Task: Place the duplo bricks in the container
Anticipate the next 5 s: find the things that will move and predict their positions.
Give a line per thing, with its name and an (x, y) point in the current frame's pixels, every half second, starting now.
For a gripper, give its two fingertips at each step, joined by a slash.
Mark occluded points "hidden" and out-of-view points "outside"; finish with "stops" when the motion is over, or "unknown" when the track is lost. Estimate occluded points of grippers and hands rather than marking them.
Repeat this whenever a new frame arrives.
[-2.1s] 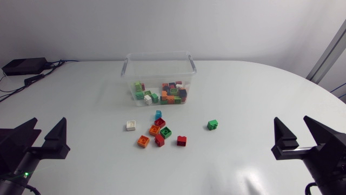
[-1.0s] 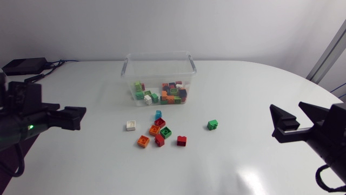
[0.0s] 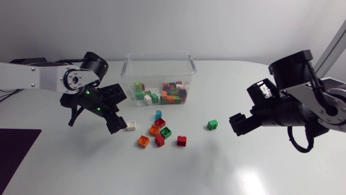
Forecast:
white duplo brick: (131, 126) (131, 126) (131, 127) (130, 123) (127, 109) (128, 86) (133, 71) (139, 62) (159, 87) stops
green duplo brick: (212, 125) (212, 125) (212, 125) hidden hidden (212, 125) (211, 113) (209, 95) hidden hidden hidden
robot's left gripper: (118, 113)/(127, 130) (127, 120)/(127, 136) (130, 124)/(130, 135) (130, 130)/(129, 135) (125, 111)/(125, 117) (124, 92)/(125, 99) (130, 65)/(133, 70) (132, 53)/(141, 61) (121, 56)/(134, 69) (126, 99)/(135, 117) (126, 121)/(134, 139)
robot's right gripper: (228, 126)/(250, 116) (219, 133)/(237, 121) (214, 133)/(231, 121) (208, 132)/(223, 123) (207, 133)/(219, 126) (209, 131)/(218, 126) (209, 124)/(217, 120) (206, 98)/(214, 94) (193, 70)/(202, 66) (179, 65)/(187, 62) (168, 57)/(176, 54)

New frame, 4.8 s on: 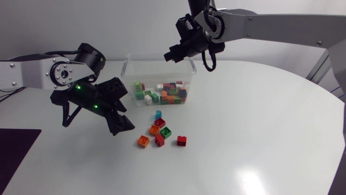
green duplo brick: hidden (161, 86) (155, 86) (150, 87) (147, 87) stops
orange duplo brick: (143, 141) (143, 141) (143, 141) (143, 141) (142, 130) (140, 100) (138, 70) (141, 66) (148, 80) (152, 91) (152, 91)
red duplo brick: (182, 141) (182, 141) (182, 141) (182, 141) (182, 141) (182, 141) (182, 141) (181, 129) (180, 102) (178, 76) (170, 60)
robot's left gripper: (126, 114)/(134, 132) (131, 131)/(139, 149) (136, 133)/(148, 149) (138, 141)/(146, 149) (137, 138)/(142, 143) (130, 114)/(136, 119) (131, 74)/(138, 78) (137, 60)/(144, 64) (134, 58)/(148, 65) (120, 68)/(134, 81) (127, 100)/(133, 119)
robot's right gripper: (171, 60)/(179, 57) (164, 56)/(180, 49) (181, 60)/(203, 51) (186, 95)/(205, 83) (185, 135)/(194, 114) (185, 152)/(191, 133) (180, 151)/(184, 137) (182, 144)/(183, 139) (182, 121)/(184, 116) (174, 79)/(177, 74) (165, 62)/(169, 59)

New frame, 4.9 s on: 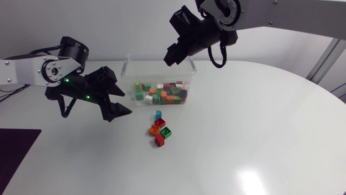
red duplo brick: (170, 61) (167, 56) (160, 73) (154, 86) stops
orange duplo brick: (155, 130) (155, 130) (155, 130) (155, 130) (155, 132) (154, 133) (143, 122) (130, 100) (124, 89) (124, 72) (128, 63)
robot's left gripper: (125, 97)/(132, 116) (137, 109)/(140, 129) (148, 117)/(148, 138) (153, 125)/(151, 145) (156, 130)/(154, 144) (155, 134)/(154, 142) (144, 124)/(143, 132) (128, 98)/(129, 107) (125, 90)/(127, 98) (124, 73)/(127, 82) (128, 65)/(131, 72)
robot's right gripper: (166, 63)/(170, 60) (162, 58)/(167, 55) (155, 56)/(168, 49) (163, 67)/(180, 56) (171, 102)/(186, 88) (166, 128)/(180, 111) (166, 139)/(179, 124) (163, 137)/(177, 123) (163, 137)/(176, 123) (159, 137)/(173, 124) (161, 139)/(173, 127)

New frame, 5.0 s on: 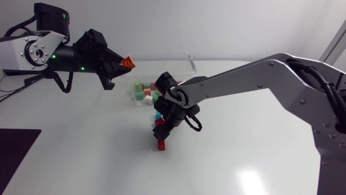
orange duplo brick: (128, 63) (136, 55) (148, 96) (148, 96) (148, 96) hidden hidden hidden (148, 96) stops
green duplo brick: (165, 132) hidden hidden hidden hidden hidden hidden (168, 90) (169, 90) (169, 90) hidden
red duplo brick: (161, 144) (161, 144) (161, 144) (161, 144) (161, 144) (161, 144) (161, 144) (158, 144) (146, 135) (132, 106) (129, 72)
robot's left gripper: (128, 65)/(131, 72) (136, 57)/(140, 63) (136, 54)/(147, 67) (139, 82)/(146, 105) (151, 118)/(152, 142) (158, 132)/(157, 156) (159, 137)/(159, 160) (163, 141)/(163, 155) (147, 135)/(148, 143) (133, 108)/(135, 116) (129, 68)/(133, 75)
robot's right gripper: (161, 139)/(173, 127) (166, 134)/(170, 130) (172, 114)/(177, 109) (177, 78)/(183, 74) (169, 63)/(175, 60) (166, 57)/(172, 55) (161, 57)/(174, 51) (169, 68)/(188, 59) (171, 91)/(189, 81) (160, 125)/(175, 113) (156, 128)/(170, 117)

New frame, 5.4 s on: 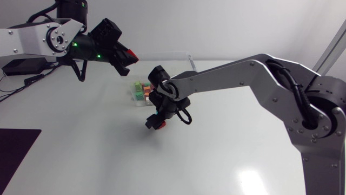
red duplo brick: (132, 56) (139, 57) (149, 92) (149, 92) hidden hidden hidden hidden hidden hidden hidden
red duplo brick: (161, 124) (162, 125) (176, 101) (174, 77) (167, 81) (160, 85) (152, 88) stops
translucent blue duplo brick: (158, 115) (158, 115) (158, 115) (158, 115) (158, 115) (158, 115) (158, 115) (158, 115) (157, 116) (155, 117) (153, 87)
robot's left gripper: (133, 57)/(138, 62) (140, 58)/(145, 63) (137, 56)/(149, 68) (133, 76)/(141, 94) (145, 94)/(149, 115) (152, 110)/(154, 131) (157, 107)/(158, 126) (159, 111)/(159, 129) (159, 117)/(158, 128) (156, 123)/(155, 130) (154, 89)/(154, 97)
robot's right gripper: (155, 129)/(166, 120) (160, 128)/(165, 124) (173, 105)/(179, 102) (171, 82)/(178, 78) (166, 58)/(173, 55) (161, 57)/(168, 54) (159, 67)/(176, 61) (167, 75)/(186, 67) (175, 85)/(194, 76) (182, 91)/(202, 81) (194, 92)/(214, 81)

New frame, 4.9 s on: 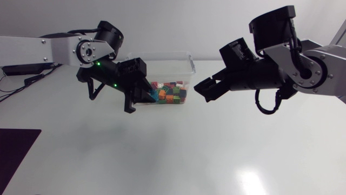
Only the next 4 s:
translucent blue duplo brick: (154, 95) (153, 54) (152, 50) (149, 90) (146, 97) stops
robot's left gripper: (154, 96)/(155, 104) (153, 56)/(157, 62) (151, 51)/(158, 59) (137, 45)/(151, 59) (99, 29)/(119, 45) (67, 42)/(91, 55) (44, 61)/(73, 73) (32, 75)/(64, 86) (30, 93)/(64, 100)
robot's right gripper: (193, 92)/(212, 81) (199, 97)/(219, 85) (202, 100)/(221, 89) (215, 87)/(238, 75) (237, 83)/(264, 72) (260, 82)/(292, 73) (277, 87)/(314, 79) (292, 96)/(333, 89) (285, 111)/(323, 106)

